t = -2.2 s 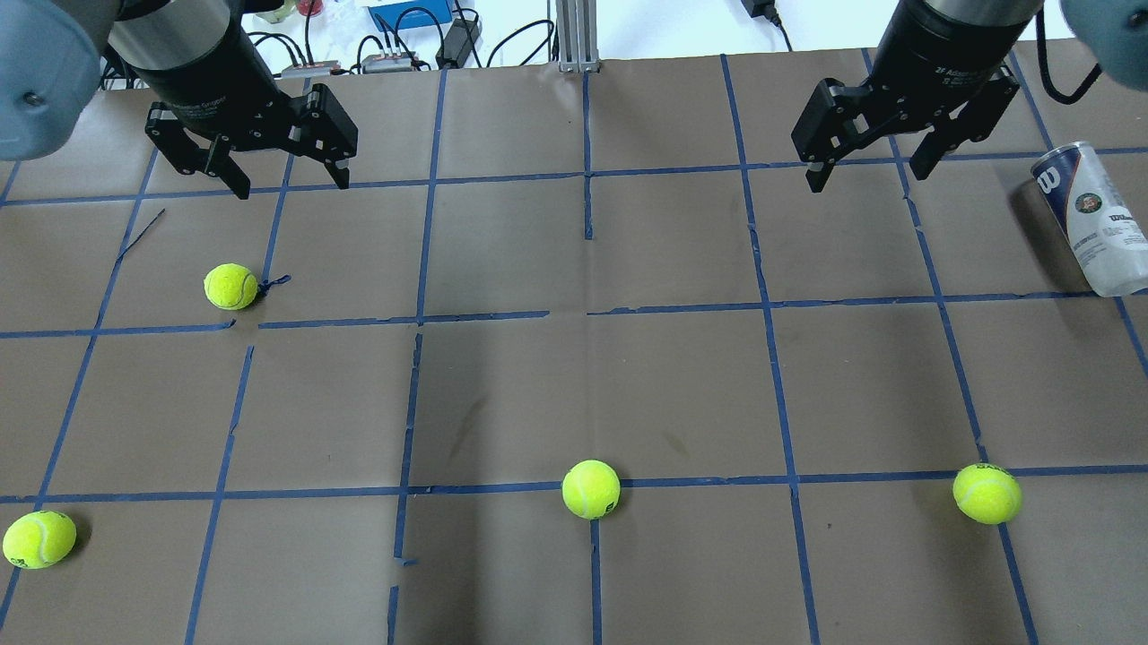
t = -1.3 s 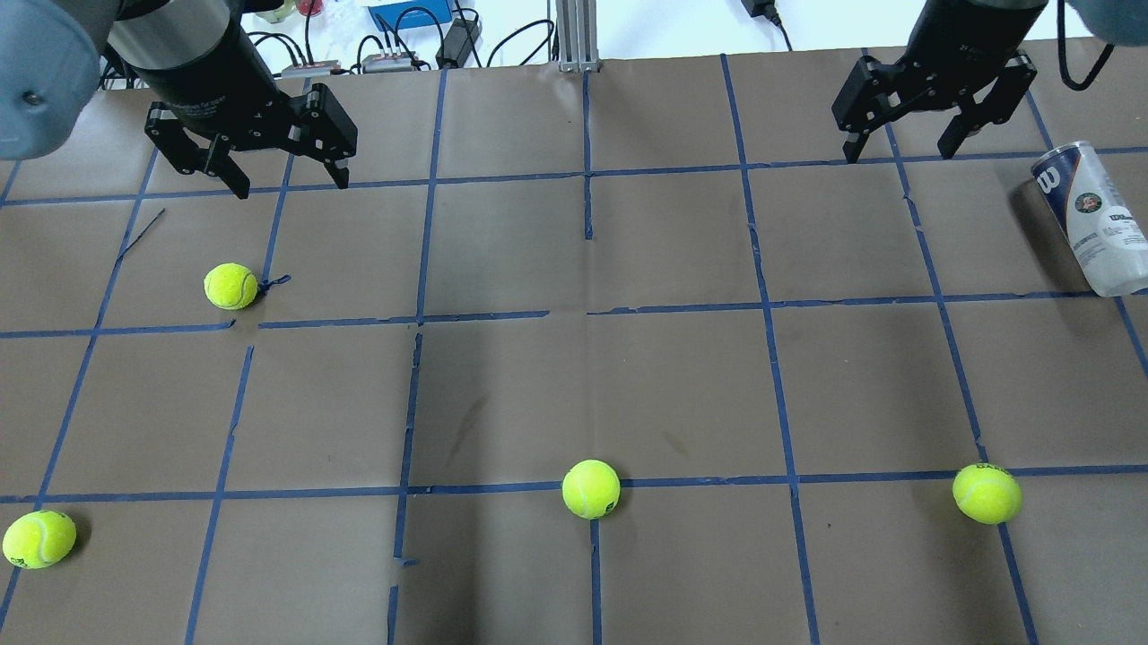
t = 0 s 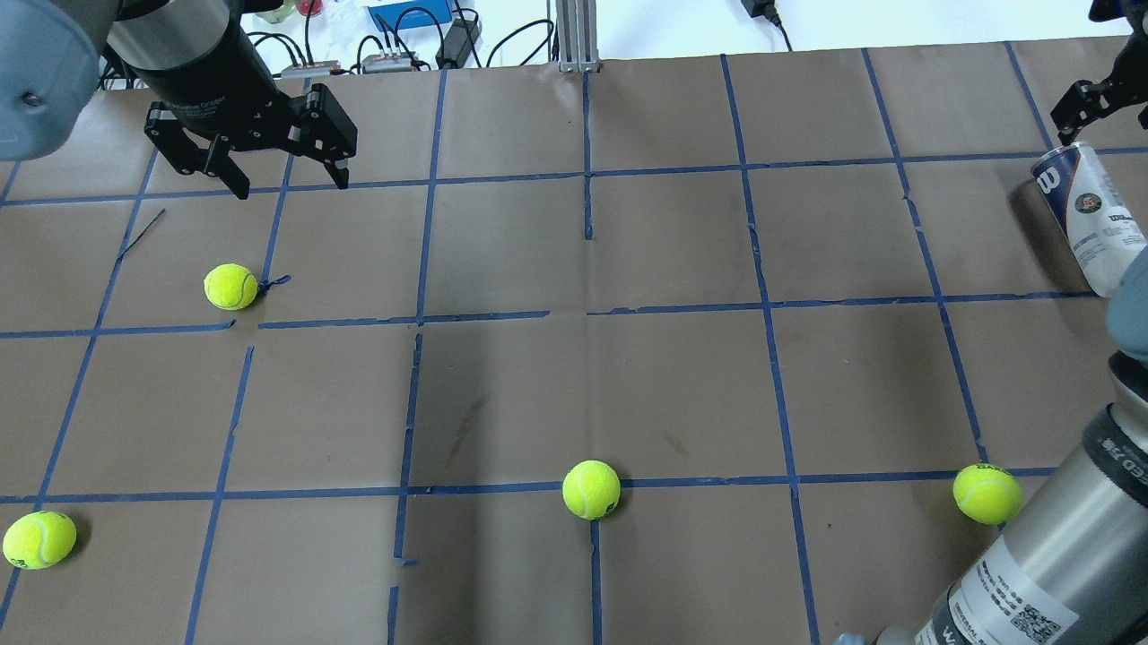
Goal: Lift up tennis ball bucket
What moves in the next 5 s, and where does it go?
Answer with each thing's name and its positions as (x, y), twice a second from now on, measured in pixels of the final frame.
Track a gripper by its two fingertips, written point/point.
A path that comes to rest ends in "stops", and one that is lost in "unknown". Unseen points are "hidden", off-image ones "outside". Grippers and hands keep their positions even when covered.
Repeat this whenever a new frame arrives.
white and blue tennis ball can: (1094, 219) (1094, 219) (1094, 219) (1096, 220) (1095, 216) (998, 164) (843, 152) (676, 205) (584, 259) (553, 288) (551, 294)
robot's right gripper: (1069, 137)/(1143, 122) (1062, 155)/(1128, 138) (1042, 168)/(1104, 154) (1044, 176)/(1102, 163) (1057, 160)/(1100, 148) (964, 113)/(1000, 94) (776, 130)/(799, 100) (622, 204)/(628, 166) (515, 277)/(512, 236) (501, 313)/(496, 266) (507, 301)/(504, 244)

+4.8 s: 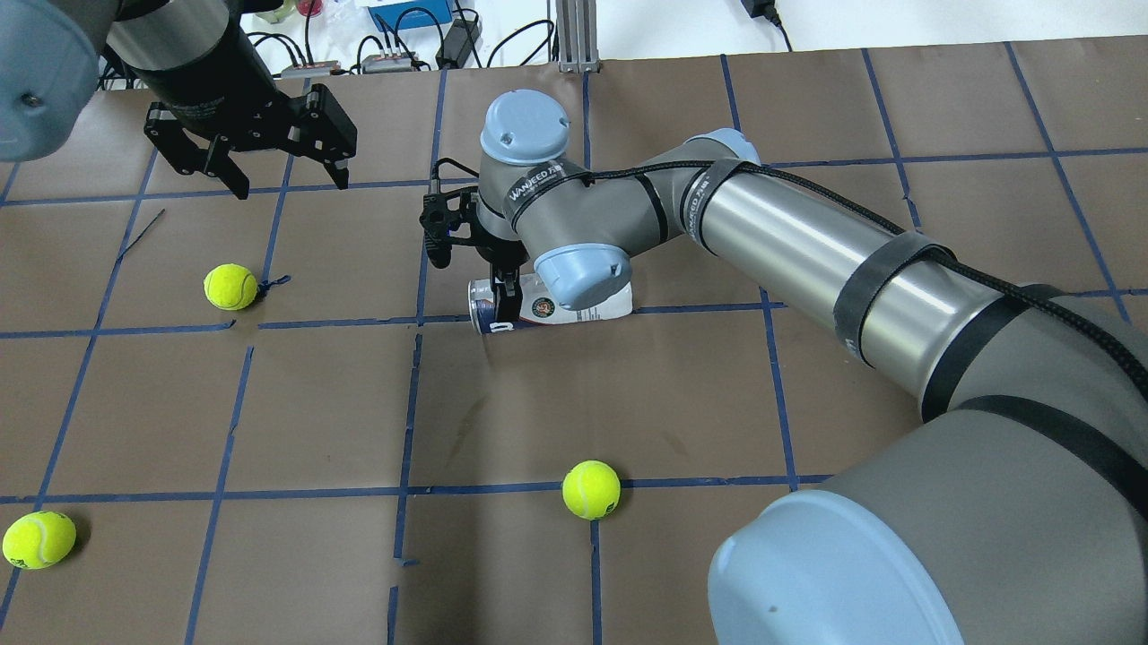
robot's left gripper: (250, 191)/(341, 182) (250, 191)/(341, 182) (250, 191)/(341, 182) (250, 191)/(341, 182) (284, 230)/(367, 218) (380, 287)/(443, 269) (429, 302)/(481, 277) (454, 302)/(496, 271) (465, 299)/(504, 272) (480, 296)/(515, 266) (495, 288)/(515, 268)
robot's right gripper: (503, 314)/(497, 258) (533, 273)/(537, 216) (614, 233)/(643, 183) (700, 208)/(763, 179) (768, 189)/(849, 182) (800, 188)/(889, 184) (796, 170)/(887, 170) (793, 167)/(884, 163) (824, 181)/(917, 172) (834, 180)/(924, 169) (843, 170)/(933, 159)

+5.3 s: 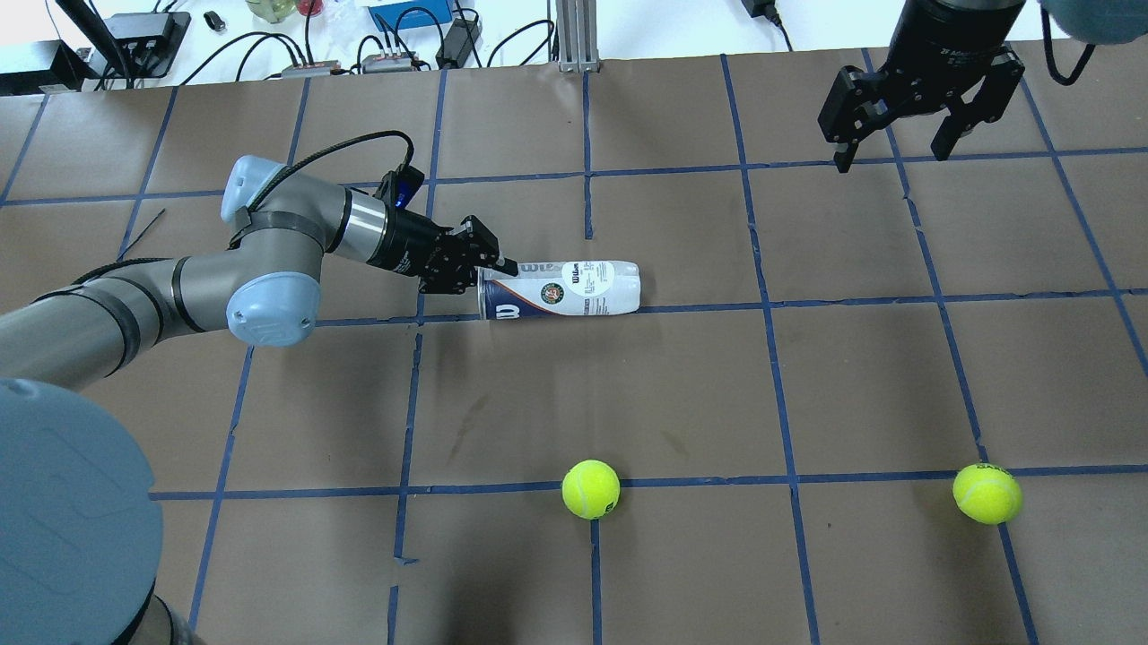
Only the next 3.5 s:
white and blue tennis ball can: (560, 290) (534, 237) (509, 184) (481, 154) (466, 158) (477, 173) (483, 183) (483, 183)
robot's left gripper: (509, 266)/(513, 261) (511, 213)/(513, 209) (497, 133)/(500, 129) (474, 115)/(478, 114) (485, 129)/(489, 129) (501, 144)/(505, 144) (483, 137)/(518, 139) (418, 102)/(495, 100)
robot's right gripper: (847, 164)/(938, 152) (843, 172)/(934, 161) (852, 174)/(946, 164) (845, 159)/(941, 149) (824, 134)/(920, 127) (806, 134)/(901, 128) (811, 142)/(906, 136) (811, 145)/(905, 138)

